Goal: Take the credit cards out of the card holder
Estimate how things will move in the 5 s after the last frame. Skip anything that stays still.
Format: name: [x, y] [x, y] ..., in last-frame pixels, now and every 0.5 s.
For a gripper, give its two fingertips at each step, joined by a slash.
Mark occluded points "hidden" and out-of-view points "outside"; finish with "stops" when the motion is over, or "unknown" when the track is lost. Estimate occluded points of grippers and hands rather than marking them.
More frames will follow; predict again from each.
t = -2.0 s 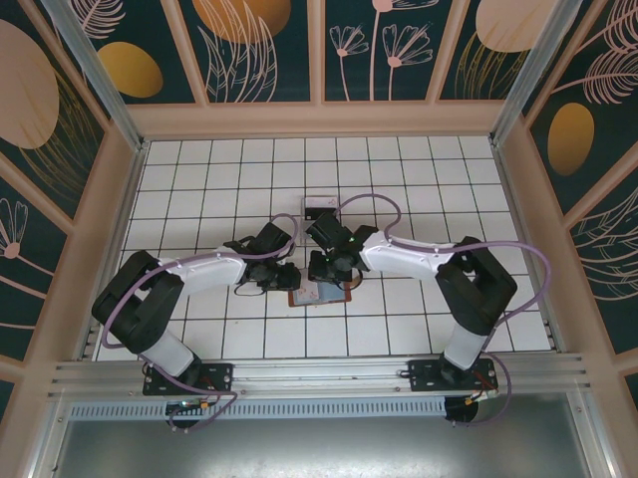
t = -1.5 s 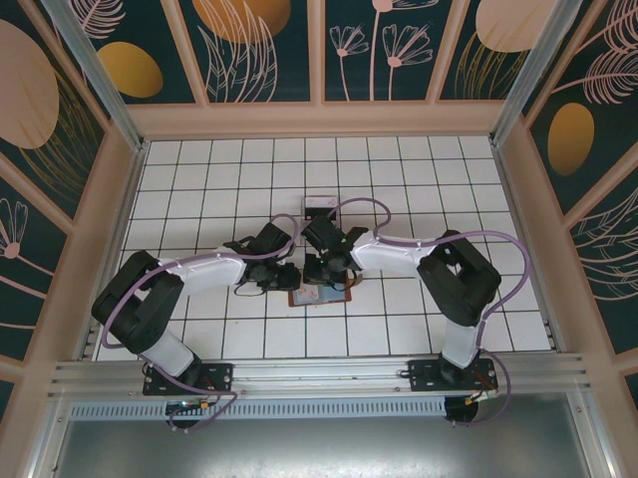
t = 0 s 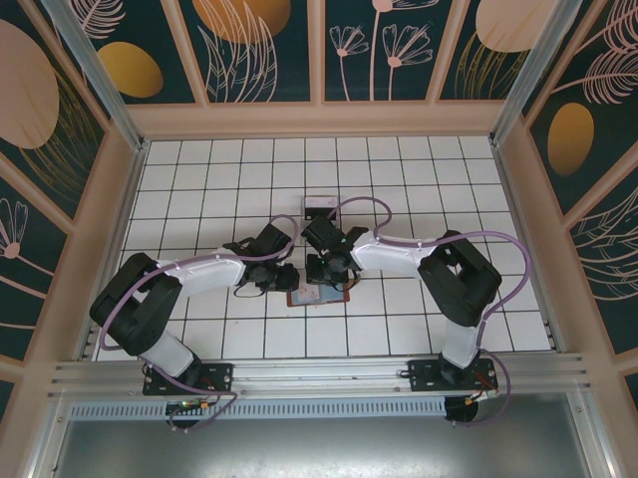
white floral credit card: [307, 284] [308, 284] [308, 284] [307, 284] [306, 285] [305, 285] [306, 285] [317, 284] [329, 278] [335, 255] [338, 231]
robot's right gripper: [310, 281]/[315, 281] [309, 281]/[316, 282] [311, 281]/[319, 282] [312, 282]/[317, 283] [308, 282]/[312, 283] [311, 283]/[313, 284] [312, 283]/[312, 284] [324, 284]/[324, 284] [333, 280]/[333, 280] [337, 254]/[337, 254] [344, 231]/[344, 230]

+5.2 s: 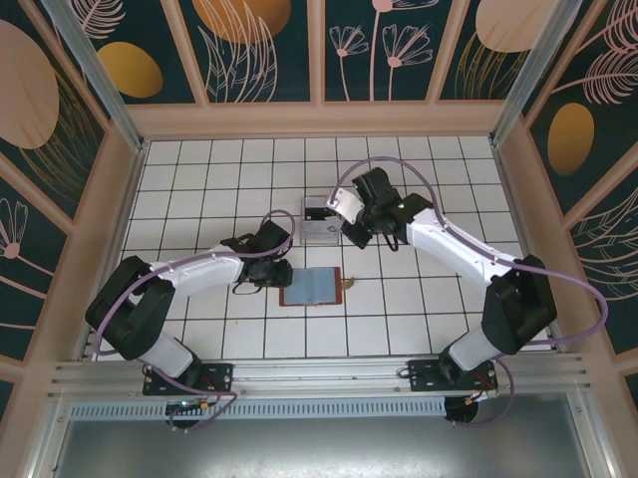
white floral credit card: [339, 221] [329, 207] [319, 194] [316, 191] [318, 197] [319, 200] stops
robot's right gripper: [344, 226]/[344, 226] [339, 220]/[339, 219] [329, 202]/[329, 202] [323, 194]/[323, 193] [322, 197]/[321, 197] [321, 202]/[321, 199] [321, 201]/[321, 196] [322, 205]/[322, 195] [322, 208]/[322, 198] [316, 208]/[316, 198] [318, 212]/[318, 202]

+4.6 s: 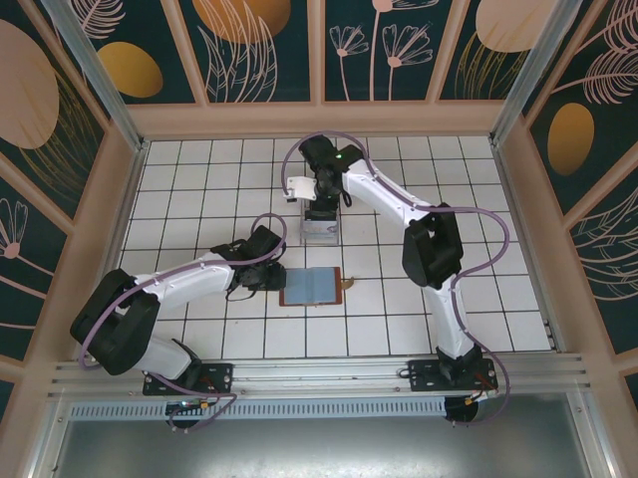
robot's left gripper: [274, 271]/[283, 271] [274, 271]/[284, 271] [274, 271]/[283, 271] [274, 271]/[283, 271] [274, 271]/[284, 271] [274, 271]/[284, 271] [274, 271]/[284, 271] [274, 271]/[284, 271] [273, 271]/[284, 271] [273, 271]/[283, 271] [262, 265]/[286, 264]
robot's right gripper: [316, 209]/[315, 199] [318, 212]/[318, 202] [319, 210]/[319, 200] [319, 195]/[319, 184] [319, 190]/[320, 179] [317, 209]/[317, 198] [318, 212]/[319, 202] [319, 195]/[320, 185] [318, 190]/[319, 179] [321, 189]/[323, 179] [325, 188]/[328, 176]

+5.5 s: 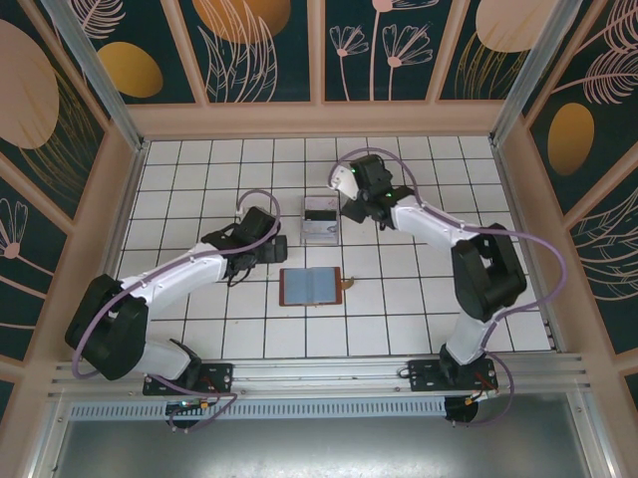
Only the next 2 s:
robot's left gripper: [244, 238]/[279, 235] [193, 217]/[228, 209] [165, 220]/[200, 209] [165, 216]/[200, 208] [165, 212]/[200, 204]
robot's right gripper: [351, 204]/[367, 173] [411, 215]/[444, 205] [421, 213]/[456, 212] [427, 216]/[461, 217] [427, 215]/[461, 217]

